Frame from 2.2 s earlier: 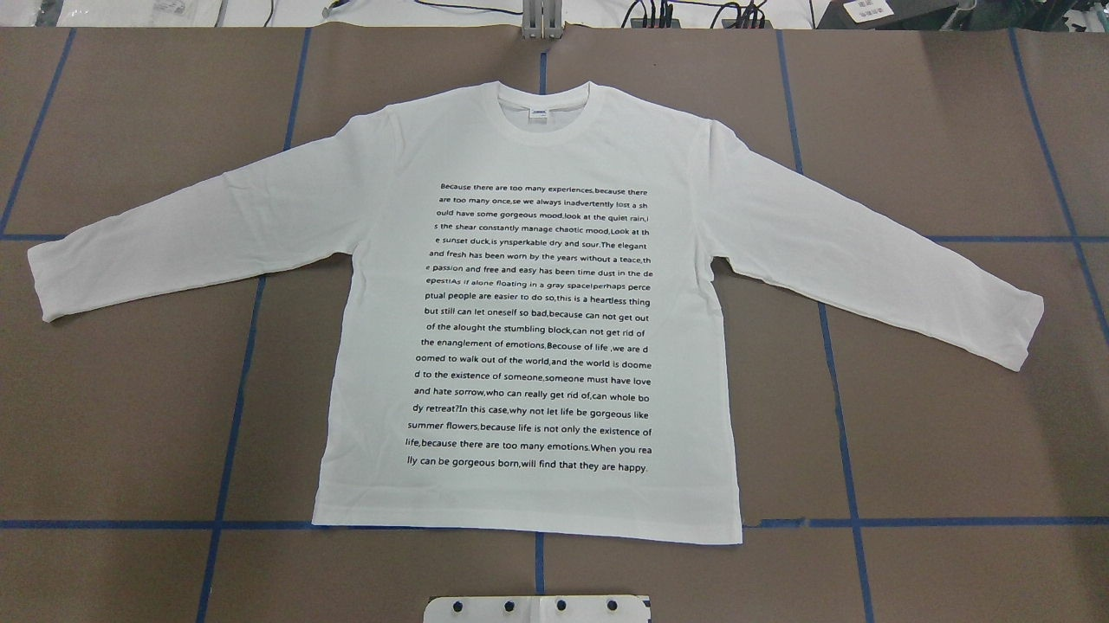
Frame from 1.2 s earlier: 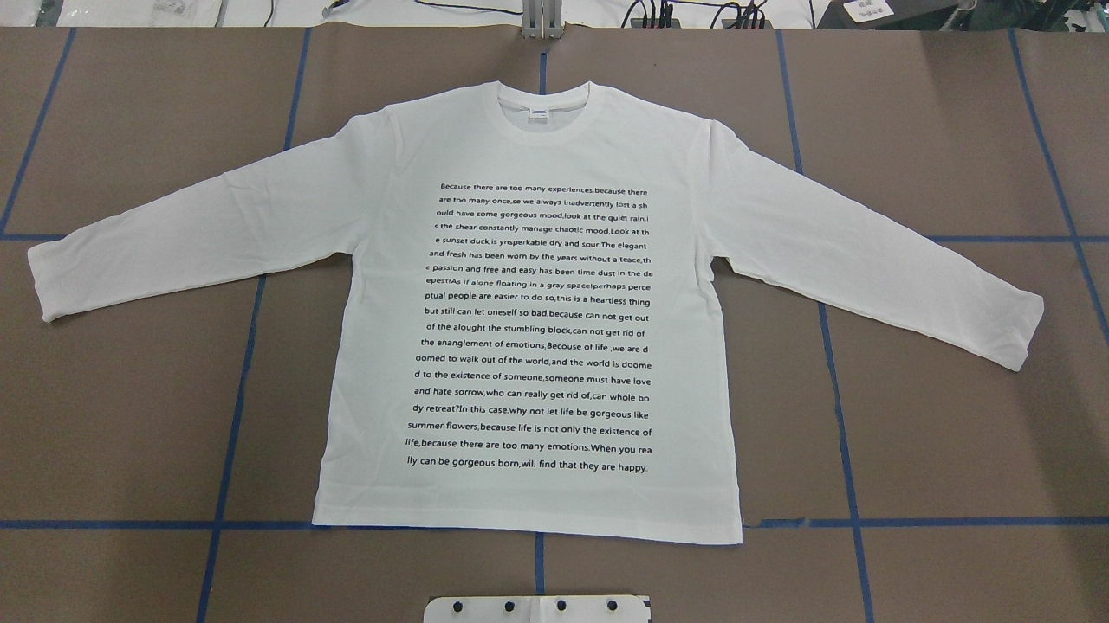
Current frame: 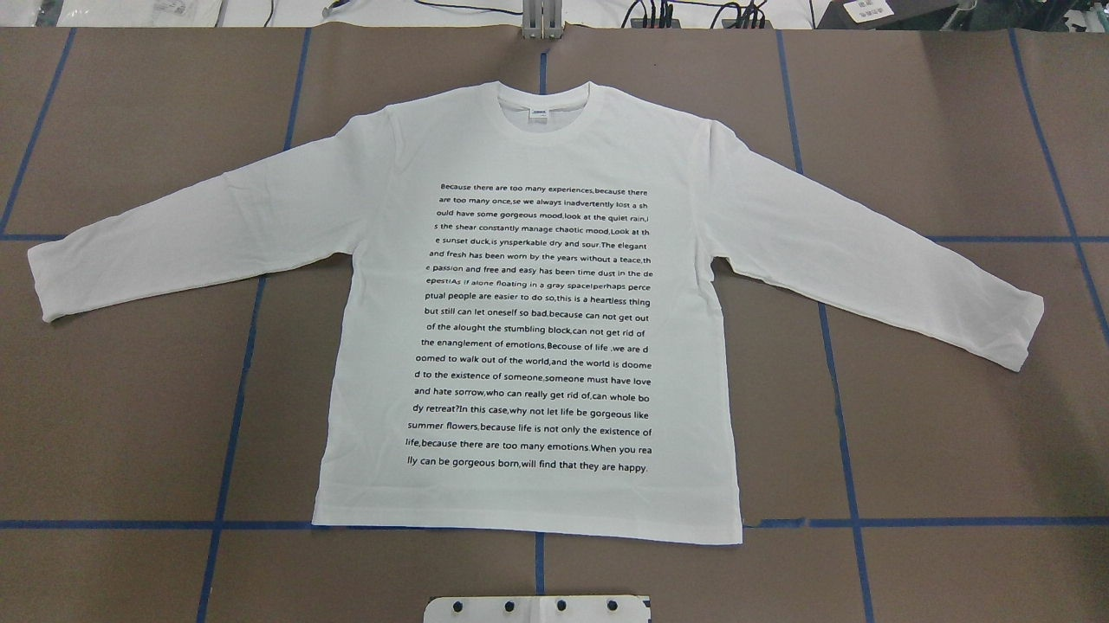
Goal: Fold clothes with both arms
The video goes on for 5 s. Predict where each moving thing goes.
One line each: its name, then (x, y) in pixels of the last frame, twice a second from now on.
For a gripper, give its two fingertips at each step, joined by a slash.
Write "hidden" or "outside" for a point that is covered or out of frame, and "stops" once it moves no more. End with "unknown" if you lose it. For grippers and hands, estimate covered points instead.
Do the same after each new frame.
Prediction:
robot's right gripper: outside (1053, 256)/outside (1020, 279)/(1073, 281) (1023, 285)/(1068, 287) (1011, 291)/(1055, 293) (1005, 297)/(1046, 298) (1008, 300)/(1045, 301) (1011, 303)/(1046, 303) (1016, 293)/(1019, 293) (1018, 244)/(1020, 244) (948, 128)/(950, 129)

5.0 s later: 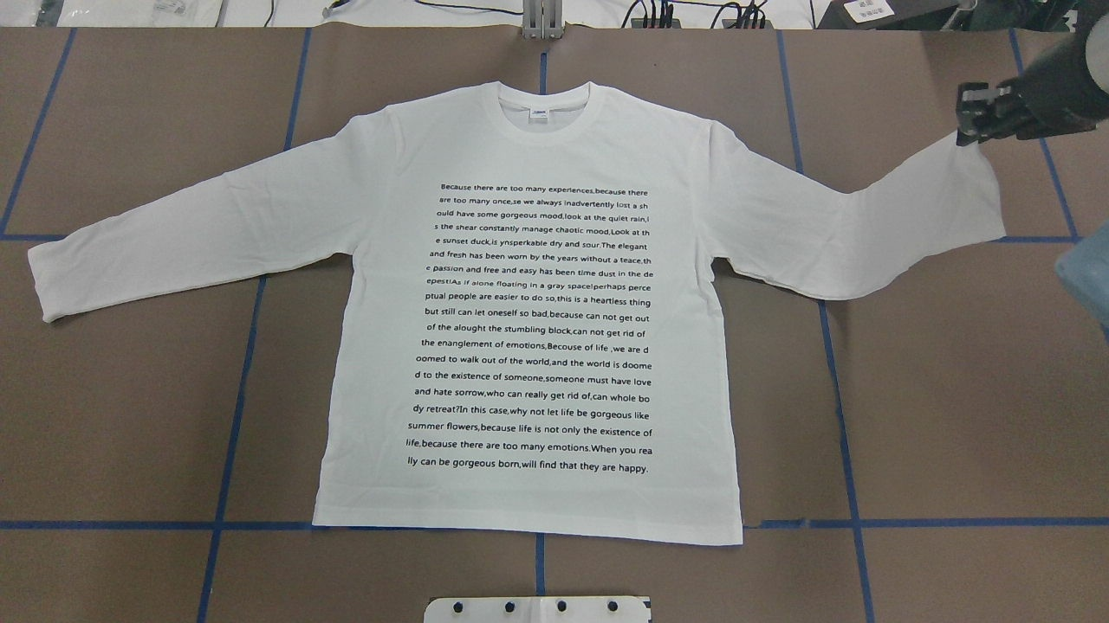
white long-sleeve printed shirt: (532, 296) (513, 297) (499, 300) stops
robot's left gripper: outside outside outside outside outside outside outside outside outside outside/(15, 281) (27, 269)/(65, 314)
robot's right gripper: (959, 140)/(961, 140) (790, 65)/(792, 66) (554, 41)/(556, 41) (446, 167)/(448, 168) (411, 202)/(427, 208) (371, 154)/(435, 181) (465, 108)/(533, 131) (648, 99)/(722, 108) (854, 145)/(927, 135) (1012, 192)/(1080, 174) (1037, 207)/(1105, 189)

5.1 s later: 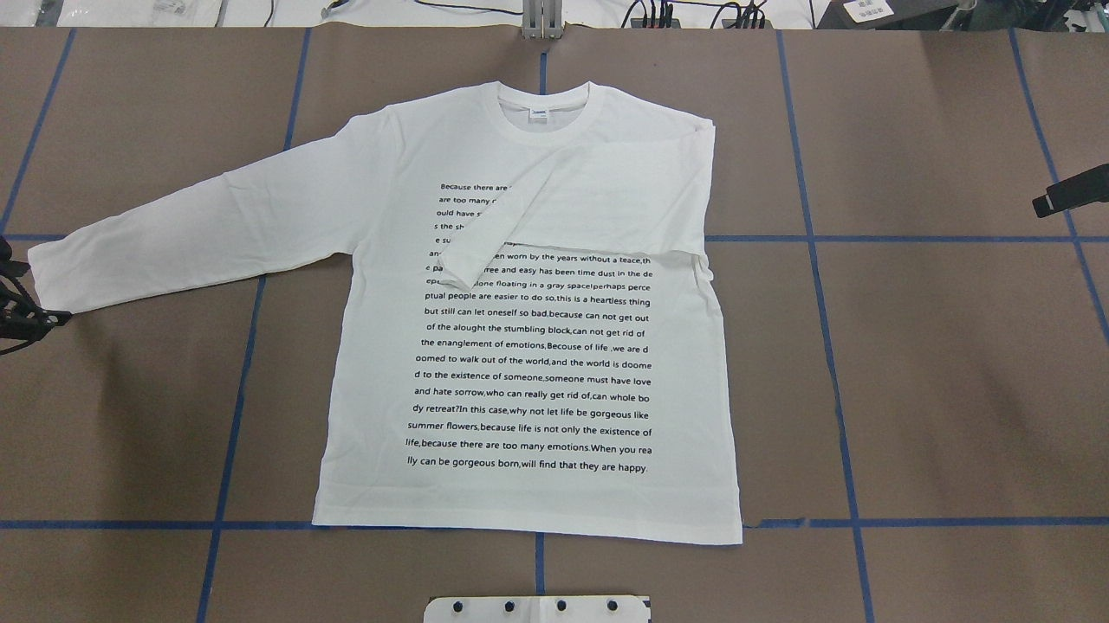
white long-sleeve printed shirt: (494, 306) (494, 306) (494, 306) (494, 306) (500, 306) (509, 306) (523, 311) (534, 317) stops
robot's left gripper: (29, 274)/(67, 319) (27, 288)/(61, 331) (36, 298)/(59, 327) (59, 305)/(60, 305) (87, 264)/(88, 265) (171, 178)/(172, 178) (348, 141)/(348, 141) (530, 143)/(531, 143) (604, 220)/(606, 220) (616, 263)/(621, 263) (574, 274)/(635, 282)
robot's right gripper: (1039, 208)/(1107, 191) (1042, 212)/outside (1042, 212)/outside (1041, 211)/outside (1041, 210)/outside (1041, 211)/outside (1041, 211)/outside (1042, 211)/outside (1044, 211)/outside (1044, 210)/outside (1005, 181)/(1076, 170)

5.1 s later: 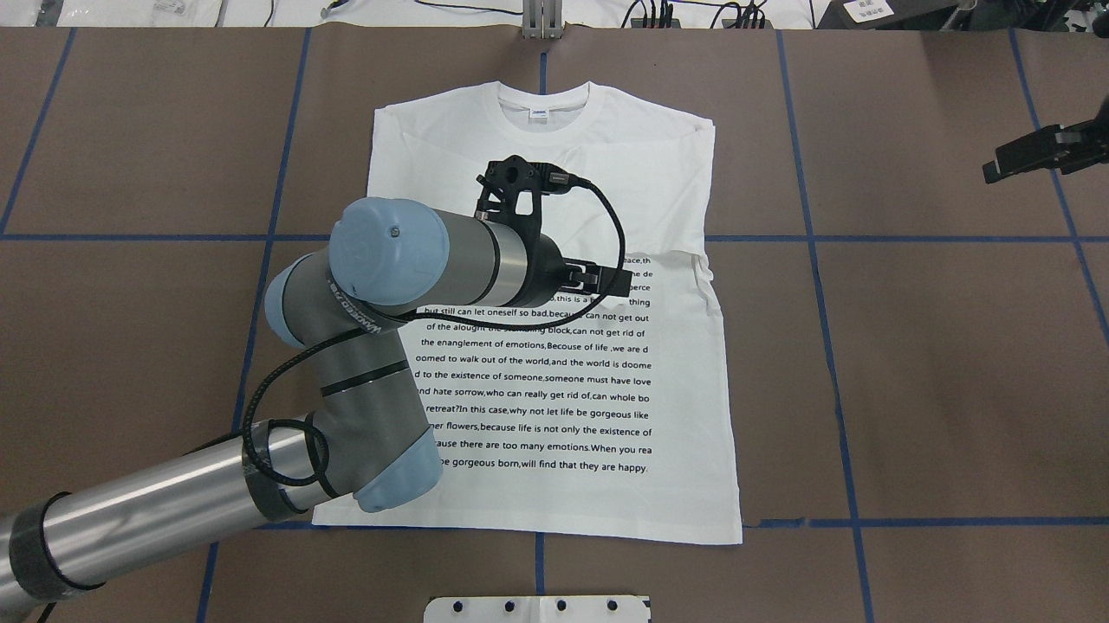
robot's left gripper: (559, 270)/(622, 281) (442, 221)/(503, 247) (311, 174)/(358, 216) (278, 171)/(324, 214) stops
robot's right gripper: (981, 174)/(1051, 165) (792, 181)/(864, 180) (652, 200)/(721, 204) (573, 210)/(634, 216) (548, 243)/(602, 247) (556, 241)/(581, 243) (554, 245)/(576, 247) (556, 250)/(572, 251) (570, 251)/(570, 251) (621, 242)/(621, 242) (690, 249)/(690, 249)

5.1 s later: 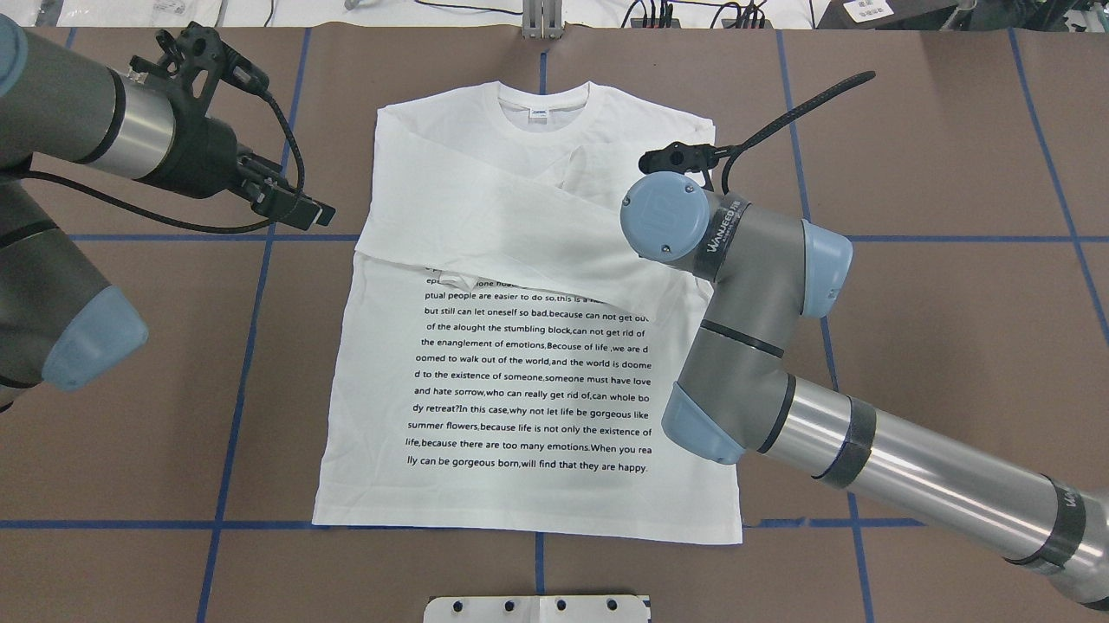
robot's left gripper: (282, 176)/(330, 216) (283, 177)/(332, 215) (314, 237)/(373, 260) (305, 361)/(370, 375) (295, 465)/(362, 470) (295, 506)/(362, 509) (298, 510)/(364, 514) (307, 511)/(366, 514) (317, 510)/(364, 513) (330, 510)/(358, 511) (347, 509)/(349, 509)
robot's right gripper: (693, 250)/(693, 250) (658, 238)/(702, 235) (675, 281)/(749, 287) (689, 391)/(766, 404) (725, 449)/(798, 459) (731, 454)/(803, 464) (730, 455)/(802, 465) (729, 456)/(801, 466) (729, 457)/(801, 466) (729, 457)/(801, 467) (716, 461)/(787, 469)

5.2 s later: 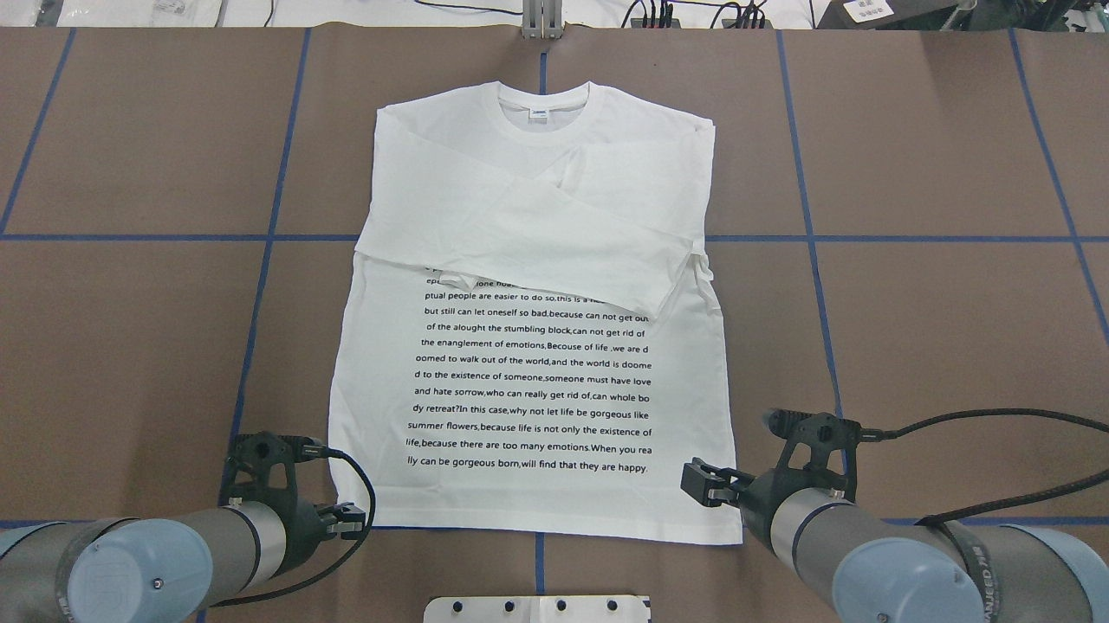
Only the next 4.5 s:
white long-sleeve printed shirt: (537, 320) (538, 320) (538, 319) (539, 318) (539, 318) (542, 322) (551, 334) (558, 324) (564, 303) (570, 283)
robot's left gripper: (350, 508)/(352, 509) (364, 508)/(367, 508) (366, 509)/(369, 509) (366, 509)/(369, 509) (366, 508)/(368, 508) (366, 508)/(369, 508) (370, 510)/(373, 510) (333, 520)/(336, 520) (343, 435)/(346, 435) (355, 284)/(358, 284)
robot's right gripper: (696, 467)/(766, 476) (678, 495)/(744, 506) (689, 501)/(746, 510) (693, 507)/(748, 515) (697, 515)/(740, 521) (715, 518)/(718, 518) (730, 519)/(733, 520) (814, 525)/(818, 526) (808, 447)/(813, 448) (803, 298)/(806, 299)

